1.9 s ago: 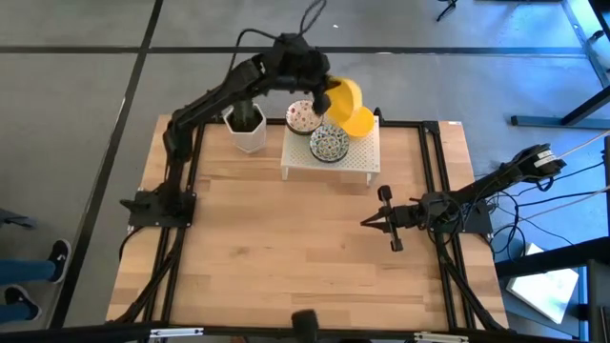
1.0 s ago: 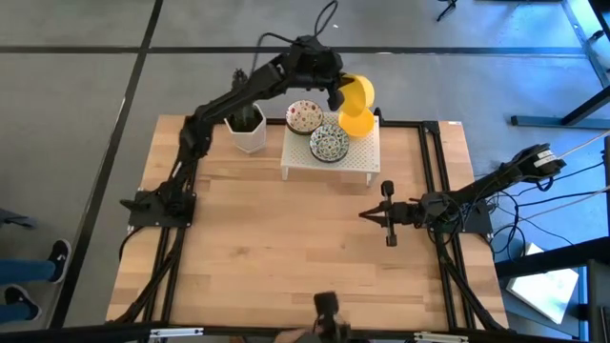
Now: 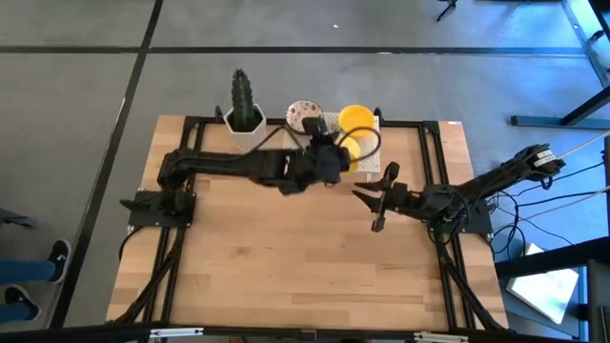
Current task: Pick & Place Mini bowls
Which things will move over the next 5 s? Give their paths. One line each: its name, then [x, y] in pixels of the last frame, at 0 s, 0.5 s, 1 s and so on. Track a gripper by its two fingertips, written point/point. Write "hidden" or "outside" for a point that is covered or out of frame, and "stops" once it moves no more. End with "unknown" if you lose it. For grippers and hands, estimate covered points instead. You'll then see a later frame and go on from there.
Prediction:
yellow mini bowl: [345, 153] [347, 152] [353, 152] [357, 153] [355, 158] [354, 162] [347, 176] [345, 182] [344, 182] [353, 154] [364, 112]
robot's left gripper: [337, 131]/[337, 131] [338, 132]/[338, 132] [348, 136]/[349, 136] [348, 137]/[348, 137] [359, 147]/[362, 153] [325, 169]/[326, 178] [265, 187]/[265, 189] [279, 217]/[279, 217] [270, 201]/[270, 202] stops
robot's right gripper: [354, 190]/[356, 183] [352, 180]/[363, 163] [359, 162]/[374, 149] [371, 151]/[372, 150] [369, 150]/[369, 150] [368, 149]/[369, 149] [360, 159]/[361, 159] [356, 164]/[356, 164] [355, 166]/[355, 166] [359, 142]/[359, 141] [378, 95]/[378, 95]

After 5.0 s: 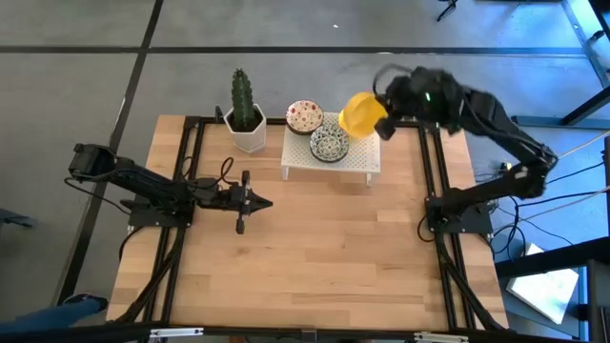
yellow mini bowl: [364, 112] [365, 99] [358, 104] [357, 104] [359, 111] [360, 115] stops
robot's right gripper: [378, 95]/[378, 95] [375, 86]/[375, 86] [366, 94]/[366, 94] [365, 96]/[365, 96] [366, 107]/[366, 107] stops

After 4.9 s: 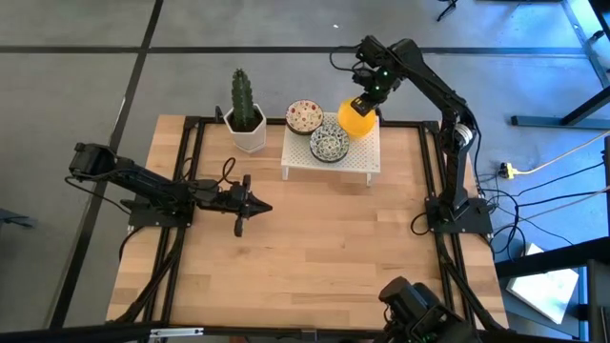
robot's left gripper: [273, 208]/[273, 209] [273, 208]/[273, 209] [273, 209]/[273, 209] [272, 210]/[272, 211] [270, 212]/[270, 212] [269, 216]/[269, 216] [268, 214]/[268, 214] [264, 191]/[264, 191] [257, 196]/[257, 196] [246, 198]/[246, 198] [240, 199]/[240, 200]
robot's right gripper: [366, 108]/[366, 108] [368, 107]/[368, 107] [366, 108]/[368, 106] [371, 101]/[376, 96] [347, 83]/[349, 76] [317, 192]/[316, 188] [325, 232]/[325, 231] [356, 232]/[356, 232] [363, 224]/[363, 224] [371, 215]/[371, 215] [381, 214]/[381, 214]

